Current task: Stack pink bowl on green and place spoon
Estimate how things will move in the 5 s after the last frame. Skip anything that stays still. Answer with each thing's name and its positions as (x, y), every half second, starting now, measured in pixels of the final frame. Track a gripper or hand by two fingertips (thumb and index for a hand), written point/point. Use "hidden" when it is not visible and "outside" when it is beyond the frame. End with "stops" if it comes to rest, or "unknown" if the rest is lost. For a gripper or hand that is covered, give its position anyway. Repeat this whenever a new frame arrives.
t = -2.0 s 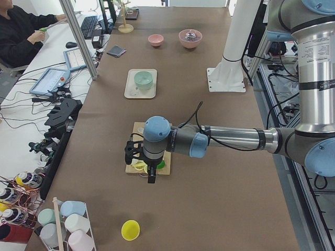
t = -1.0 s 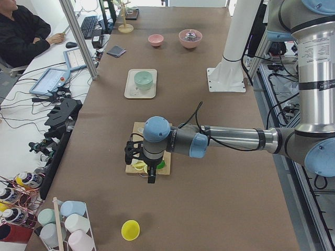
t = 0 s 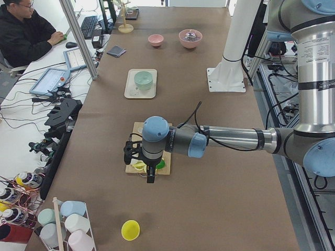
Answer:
robot's left gripper: (150, 180)/(151, 161) (149, 180)/(150, 161) (148, 180)/(148, 162) (145, 180)/(146, 161) (144, 180)/(146, 161) (142, 178)/(143, 159) (129, 161)/(135, 143) (124, 142)/(132, 127) (128, 133)/(136, 119) (132, 129)/(139, 116) (132, 130)/(139, 118)
robot's right gripper: (162, 6)/(163, 2) (162, 6)/(163, 2) (162, 6)/(163, 2) (162, 6)/(163, 2) (162, 6)/(163, 2) (161, 5)/(162, 2) (160, 4)/(160, 1) (158, 4)/(158, 1) (156, 8)/(154, 5) (155, 16)/(154, 13) (155, 28)/(154, 24)

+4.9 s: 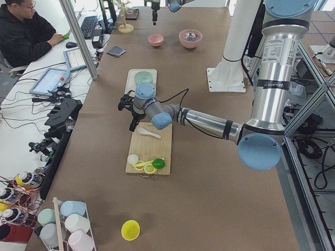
small pink bowl: (155, 40) (155, 40) (155, 40) (156, 37) (151, 34) (145, 32) (143, 31) (143, 31) (143, 32) (142, 34) (142, 37)
white spoon: (148, 133) (148, 133) (148, 133) (148, 133) (148, 133) (148, 133) (148, 133) (148, 133) (148, 132) (148, 125) (147, 119)
hand on the left: (60, 34)/(63, 36) (60, 34)/(64, 36) (60, 34)/(64, 36) (61, 33)/(65, 35) (65, 38)/(70, 39) (69, 43)/(75, 43) (69, 44)/(75, 43) (68, 41)/(72, 42) (66, 40)/(71, 42) (69, 43)/(74, 43) (71, 45)/(76, 44)
robot's left gripper: (133, 130)/(140, 117) (132, 131)/(138, 119) (132, 131)/(138, 119) (132, 131)/(138, 119) (135, 133)/(141, 120) (146, 137)/(151, 125) (152, 139)/(157, 129) (150, 140)/(155, 130) (151, 137)/(153, 133) (152, 132)/(153, 130) (150, 123)/(152, 120)
robot's right gripper: (154, 25)/(154, 21) (157, 35)/(155, 31) (158, 39)/(157, 35) (156, 35)/(156, 34) (150, 30)/(150, 30) (146, 29)/(146, 29) (144, 29)/(144, 29) (144, 29)/(144, 29) (144, 30)/(144, 30) (144, 30)/(144, 29) (143, 35)/(144, 35)

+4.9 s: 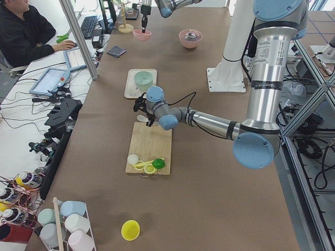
small pink bowl: (142, 35) (143, 47) (143, 57) (143, 65) (143, 70) (143, 72) (143, 74) stops
white spoon: (148, 120) (144, 115) (143, 113) (142, 113) (142, 113) (142, 114) (142, 114) (142, 114) (142, 105) (142, 93) (145, 81)
robot's left gripper: (152, 124)/(153, 122) (147, 117)/(148, 115) (147, 116)/(147, 114) (146, 116)/(147, 114) (146, 116)/(147, 114) (146, 116)/(147, 114) (146, 117)/(147, 114) (146, 117)/(147, 115) (146, 115)/(147, 112) (144, 95)/(144, 92) (149, 78)/(149, 76)
robot's right gripper: (143, 33)/(143, 33) (144, 45)/(144, 45) (144, 55)/(144, 55) (145, 64)/(145, 64) (145, 68)/(145, 67) (145, 69)/(145, 69) (145, 69)/(145, 69) (145, 69)/(146, 69) (144, 68)/(147, 65) (140, 58)/(144, 56) (140, 47)/(141, 44)

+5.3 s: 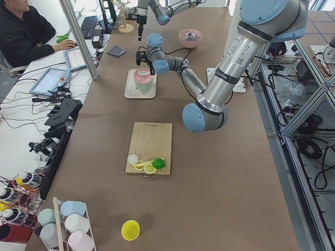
robot's left gripper: (152, 75)/(152, 73) (152, 74)/(152, 72) (149, 75)/(149, 70) (144, 81)/(147, 71) (137, 90)/(141, 79) (135, 117)/(138, 105) (136, 151)/(140, 136) (143, 170)/(144, 153) (149, 180)/(149, 162) stops
robot's right gripper: (139, 42)/(140, 39) (139, 37)/(140, 34) (140, 36)/(139, 33) (140, 30)/(139, 27) (144, 21)/(143, 17) (150, 16)/(149, 12) (157, 10)/(156, 6) (155, 3)/outside stops

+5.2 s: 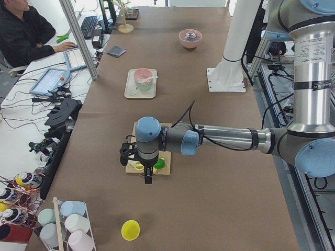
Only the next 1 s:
hand on the left: (71, 46)/(77, 45) (66, 40)/(71, 41) (63, 36)/(66, 38)

